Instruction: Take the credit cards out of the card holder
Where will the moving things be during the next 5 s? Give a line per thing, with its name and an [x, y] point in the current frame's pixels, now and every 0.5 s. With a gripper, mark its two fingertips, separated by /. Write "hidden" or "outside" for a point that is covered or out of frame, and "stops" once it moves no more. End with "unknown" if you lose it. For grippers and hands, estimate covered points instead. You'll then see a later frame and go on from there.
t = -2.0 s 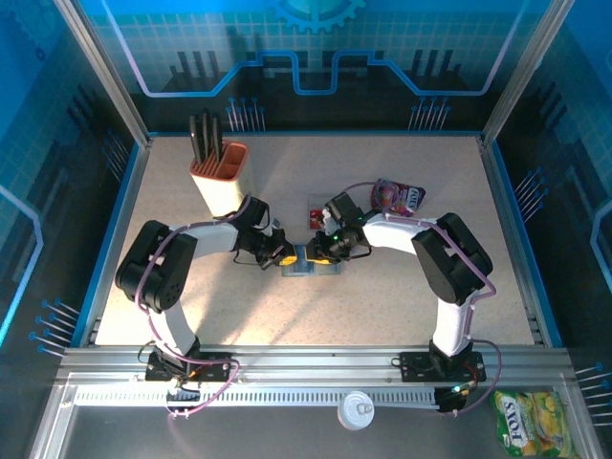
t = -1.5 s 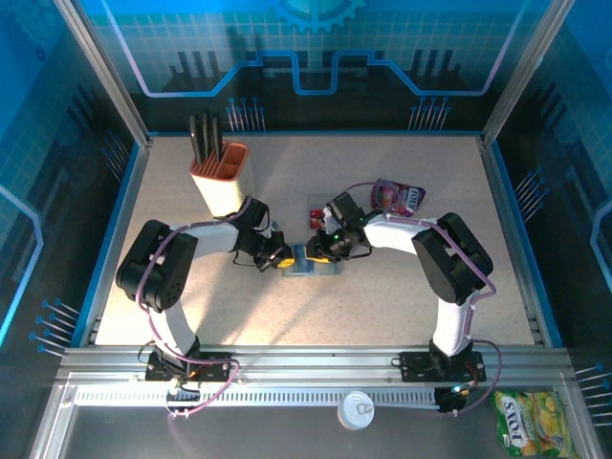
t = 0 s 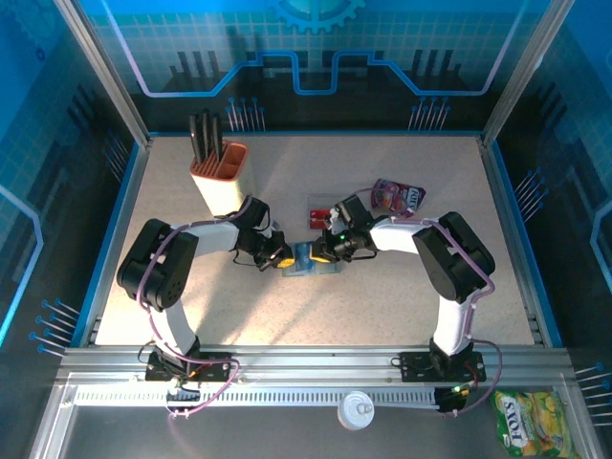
blue credit card: [304, 257] [313, 255] [325, 245] [335, 229] [330, 212] [325, 196] [326, 198] [325, 203] [326, 202] [325, 205] [325, 210]
robot's left gripper: [293, 262]/[293, 262] [292, 261]/[292, 261] [292, 260]/[292, 260] [293, 256]/[293, 256] [291, 253]/[292, 252] [289, 250]/[290, 250] [287, 250]/[288, 250] [286, 251]/[286, 251] stops
robot's right gripper: [312, 257]/[314, 257] [321, 254]/[322, 254] [331, 243]/[332, 243] [340, 227]/[341, 227] [335, 214]/[335, 214] [330, 194]/[330, 193] [330, 196]/[330, 196] [330, 202]/[331, 200] [331, 195]/[332, 188] stops

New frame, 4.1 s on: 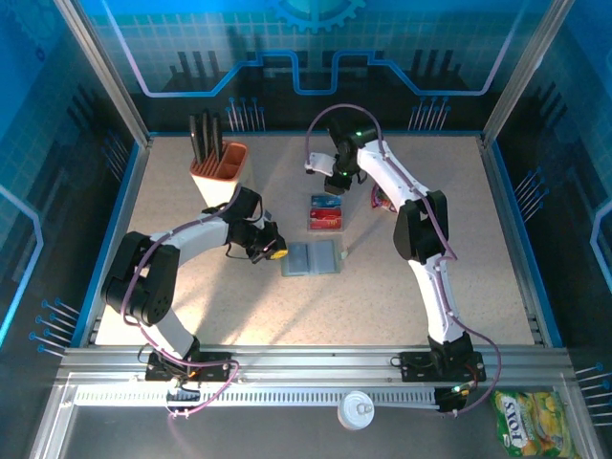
robot's right gripper: [329, 191]/[331, 184] [327, 194]/[330, 186] [327, 190]/[329, 180] [318, 214]/[324, 193] [323, 228]/[331, 197] [323, 232]/[329, 200] [325, 223]/[330, 192] [327, 214]/[334, 183] [323, 213]/[332, 182] [316, 219]/[319, 216] [310, 242]/[310, 242]

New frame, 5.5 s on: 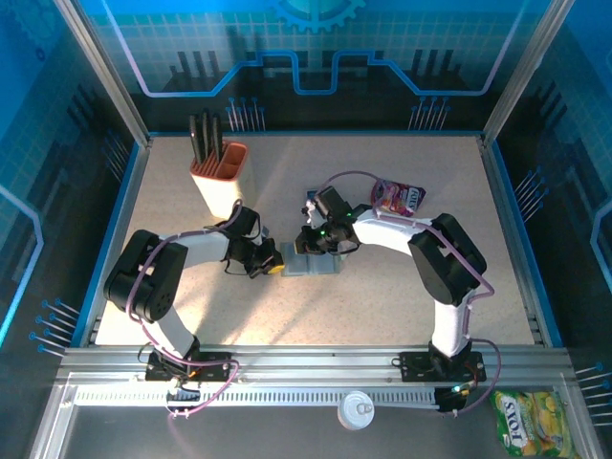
robot's left gripper: [282, 267]/[283, 267] [282, 267]/[282, 267] [283, 268]/[283, 267] [283, 268]/[283, 267] [283, 266]/[283, 266] [291, 260]/[296, 257] [291, 261]/[297, 257] [294, 260]/[298, 256] stops
robot's right gripper: [298, 252]/[300, 252] [294, 256]/[302, 257] [295, 260]/[304, 261] [297, 261]/[307, 261] [301, 261]/[310, 262] [303, 259]/[310, 262] [303, 258]/[310, 261] [303, 259]/[310, 261] [304, 258]/[310, 261] [308, 260]/[312, 261] [310, 260]/[312, 261]

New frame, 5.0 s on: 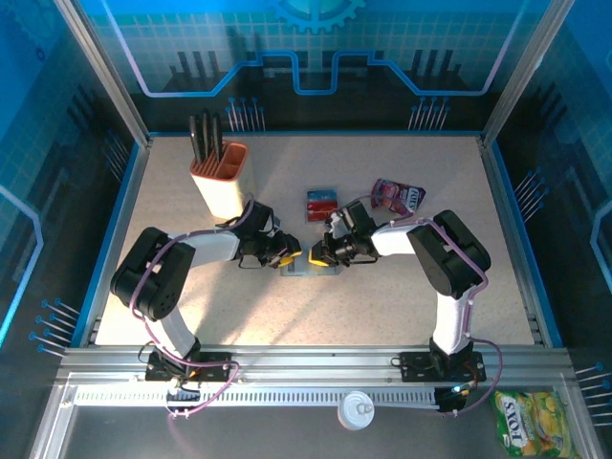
robot's left gripper: [292, 259]/[300, 253] [295, 257]/[302, 252] [299, 256]/[303, 253] [299, 253]/[306, 248] [309, 250]/[315, 246] [322, 251]/[329, 246] [319, 247]/[327, 242] [294, 246]/[297, 243] [291, 252]/[292, 252] [288, 258]/[288, 257] [288, 258]/[288, 258]
robot's right gripper: [310, 260]/[312, 261] [311, 260]/[312, 261] [311, 260]/[312, 261] [314, 262]/[315, 262] [330, 249]/[330, 249] [339, 246]/[340, 246] [338, 249]/[338, 250] [317, 255]/[319, 255] [311, 256]/[314, 257] [305, 255]/[310, 257] [303, 257]/[309, 259]

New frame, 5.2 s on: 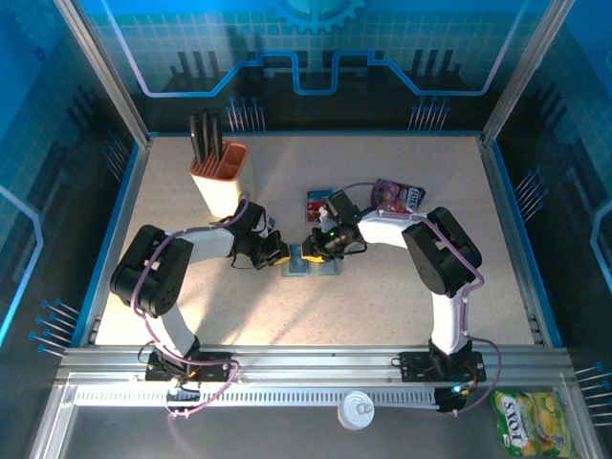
robot's right gripper: [303, 257]/[308, 258] [303, 258]/[309, 259] [307, 258]/[313, 259] [305, 254]/[312, 256] [307, 256]/[314, 258] [307, 256]/[314, 258] [306, 256]/[314, 258] [307, 258]/[314, 260] [307, 258]/[312, 259] [310, 258]/[311, 259] [317, 257]/[318, 258]

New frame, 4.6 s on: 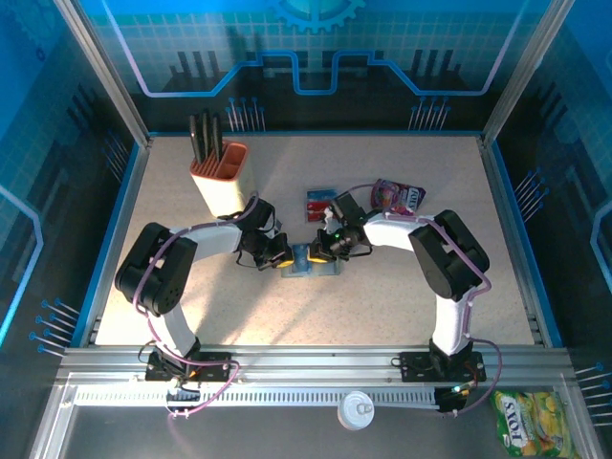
blue credit card: [301, 259] [310, 257] [318, 254] [326, 233] [325, 208] [321, 191] [322, 187] [327, 190] stops
robot's right gripper: [310, 258]/[311, 259] [319, 257]/[319, 257] [326, 252]/[327, 252] [333, 232]/[333, 232] [331, 211]/[331, 210] [328, 188]/[328, 187] [325, 185]/[325, 184] [332, 188]/[332, 187] [333, 188]/[334, 183] [332, 184]/[335, 177] [325, 181]/[330, 171]

